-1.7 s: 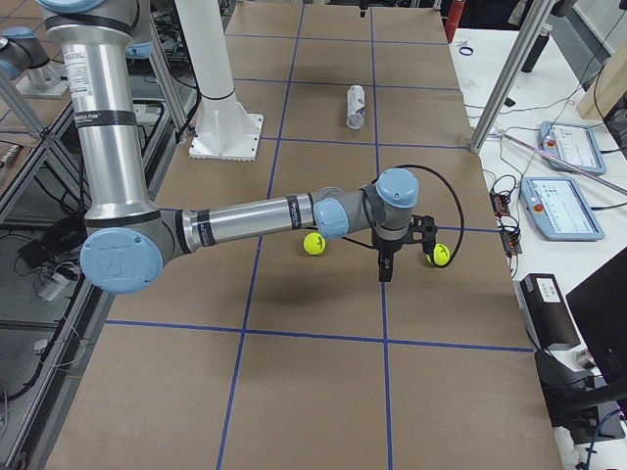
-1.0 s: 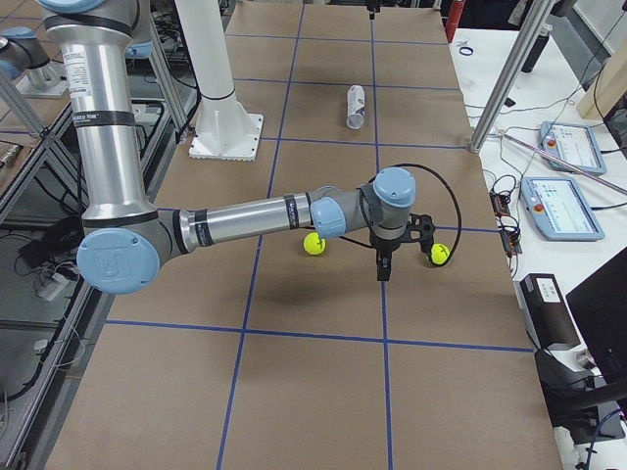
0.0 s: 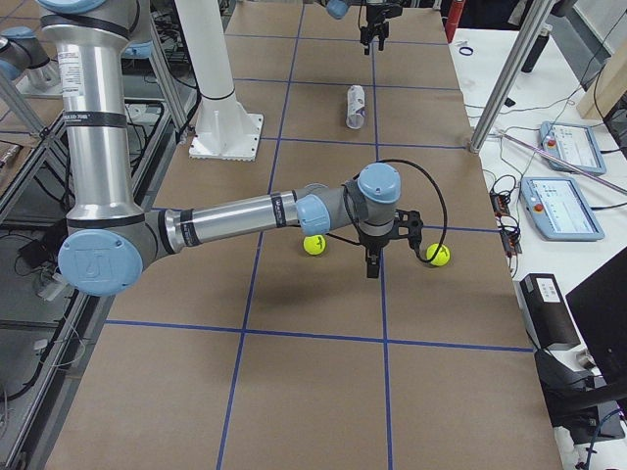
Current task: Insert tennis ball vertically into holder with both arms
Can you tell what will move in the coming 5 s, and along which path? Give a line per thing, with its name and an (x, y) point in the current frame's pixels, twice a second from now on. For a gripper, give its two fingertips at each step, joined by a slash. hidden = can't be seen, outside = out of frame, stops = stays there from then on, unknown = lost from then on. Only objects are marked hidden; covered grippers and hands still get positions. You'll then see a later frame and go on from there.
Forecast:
clear tennis ball can: (356, 106) (356, 106) (356, 106) (356, 106) (356, 106) (356, 106) (355, 106) (355, 107) (359, 105) (364, 103) (368, 101)
robot's left gripper: (380, 52)/(366, 57) (375, 70)/(358, 73) (376, 82)/(356, 87) (373, 100)/(353, 105) (369, 106)/(348, 109) (365, 112)/(345, 115) (362, 116)/(342, 118) (364, 118)/(344, 120) (365, 119)/(345, 121) (365, 120)/(349, 122) (377, 110)/(360, 115)

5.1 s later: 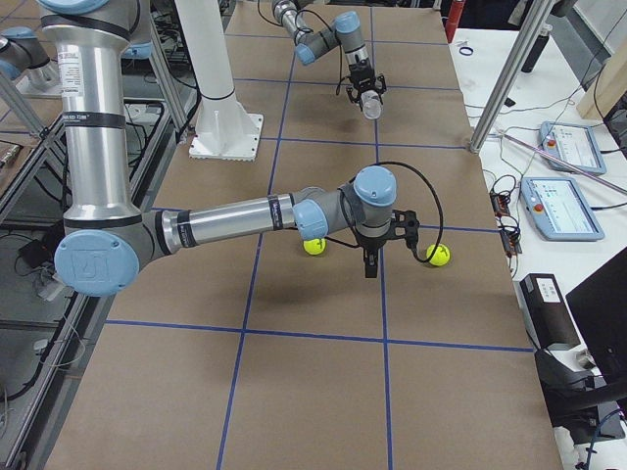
clear tennis ball can: (369, 101) (369, 103) (368, 104) (366, 107) (363, 111) (360, 113) (357, 115) stops
yellow tennis ball: (315, 244) (315, 244) (315, 244) (315, 244) (315, 244) (315, 244) (315, 244) (315, 244) (315, 244) (315, 244) (322, 231)
robot's left gripper: (379, 107)/(362, 113) (391, 86)/(374, 96) (386, 79)/(371, 87) (378, 82)/(365, 89) (374, 88)/(360, 94) (368, 92)/(355, 99) (365, 94)/(352, 101) stops
robot's right gripper: (369, 243)/(370, 273) (367, 231)/(371, 261) (365, 221)/(369, 251) (353, 211)/(357, 240) (349, 211)/(352, 240) (346, 209)/(350, 238) (340, 209)/(344, 237) (328, 218)/(332, 242) (317, 223)/(322, 245) (315, 231)/(320, 252) (313, 235)/(318, 254)

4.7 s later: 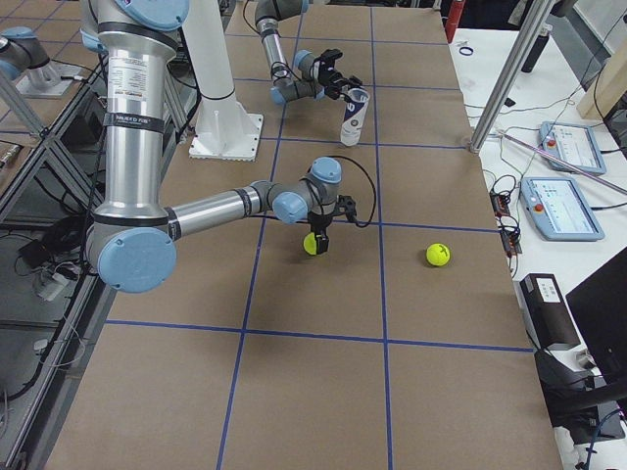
yellow tennis ball: (315, 244) (326, 223) (337, 203) (350, 165) (360, 118) (361, 95) (362, 84) (361, 83) (358, 86) (356, 90) (353, 94)
robot's right gripper: (314, 232)/(319, 253) (313, 237)/(317, 253) (324, 212)/(328, 228) (352, 157)/(353, 172) (362, 111)/(360, 127) (363, 80)/(358, 95) (366, 75)/(360, 89) (363, 78)/(358, 91) (361, 80)/(356, 93) (359, 84)/(353, 98) (357, 87)/(351, 100)

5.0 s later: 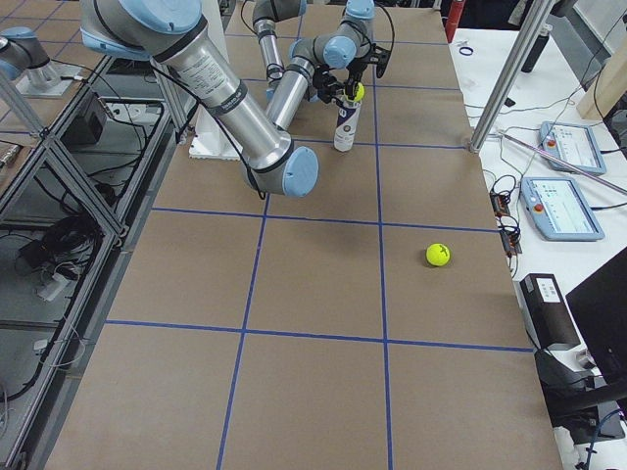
yellow tennis ball: (354, 92) (349, 109) (345, 125) (340, 141) stops
robot's right gripper: (357, 87)/(351, 100) (356, 88)/(349, 102) (356, 85)/(348, 103) (354, 86)/(347, 105) (363, 95)/(355, 115) (380, 120)/(374, 140) (407, 160)/(402, 181) (433, 210)/(431, 232) (442, 237)/(441, 259) (441, 239)/(439, 262) (437, 245)/(436, 267)

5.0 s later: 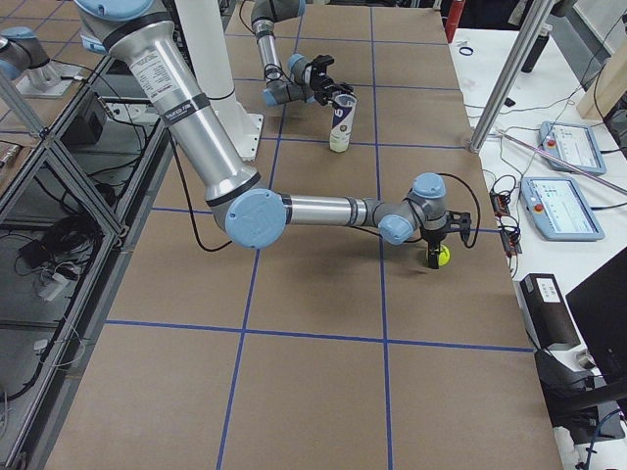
yellow tennis ball: (438, 255) (439, 244) (441, 233) (434, 212) (402, 159) (375, 119) (361, 106) (346, 93) (343, 97) (341, 117) (340, 130)
robot's right gripper: (437, 245)/(436, 267) (439, 246)/(438, 267) (441, 246)/(440, 262) (440, 200)/(437, 216) (408, 145)/(401, 160) (376, 107)/(367, 122) (358, 87)/(349, 101) (350, 86)/(341, 100) stops

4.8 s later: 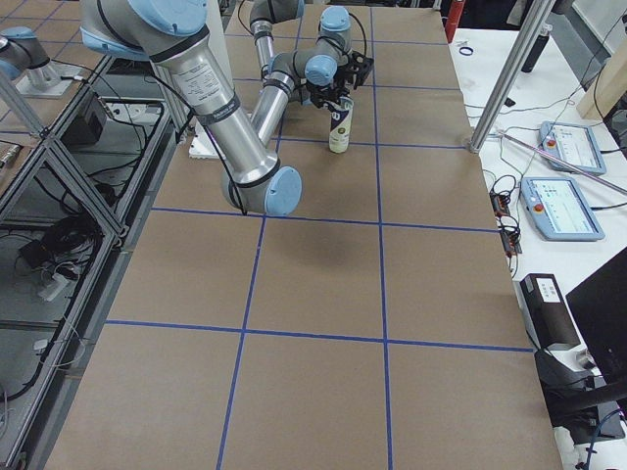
robot's left gripper: (350, 104)/(334, 111) (351, 99)/(333, 106) (347, 79)/(329, 84) (355, 60)/(341, 66) (386, 47)/(379, 54) (403, 35)/(401, 44) (402, 17)/(402, 25) (390, 2)/(390, 10) outside/(381, 6) stops
robot's right gripper: (350, 85)/(338, 104) (352, 84)/(341, 103) (359, 90)/(347, 109) (371, 114)/(363, 134) (393, 149)/(389, 169) (399, 181)/(397, 202) (396, 202)/(394, 225) (388, 225)/(388, 250) (378, 251)/(379, 281) (385, 262)/(387, 294) (390, 266)/(392, 297)

